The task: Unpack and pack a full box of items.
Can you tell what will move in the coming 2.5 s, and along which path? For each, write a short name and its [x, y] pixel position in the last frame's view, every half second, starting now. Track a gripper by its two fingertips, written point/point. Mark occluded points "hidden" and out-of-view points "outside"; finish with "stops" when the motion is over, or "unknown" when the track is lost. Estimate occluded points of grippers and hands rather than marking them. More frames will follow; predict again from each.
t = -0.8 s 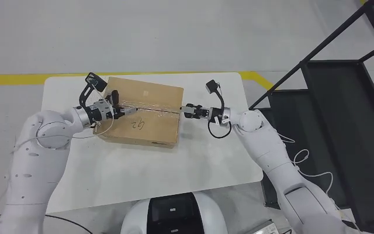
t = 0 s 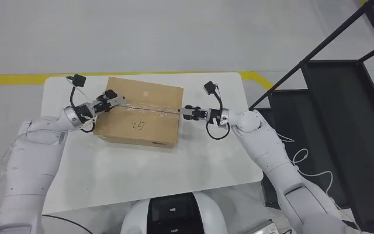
robot's left gripper: [115, 96]/[123, 99] [113, 96]/[113, 93] [109, 95]/[106, 91] [104, 93]/[98, 90] [84, 93]/[81, 96] [74, 95]/[77, 99]
robot's right gripper: [180, 111]/[184, 112] [179, 111]/[183, 112] [178, 112]/[183, 113] [177, 114]/[182, 113] [183, 105]/[181, 102] [193, 99]/[187, 95]

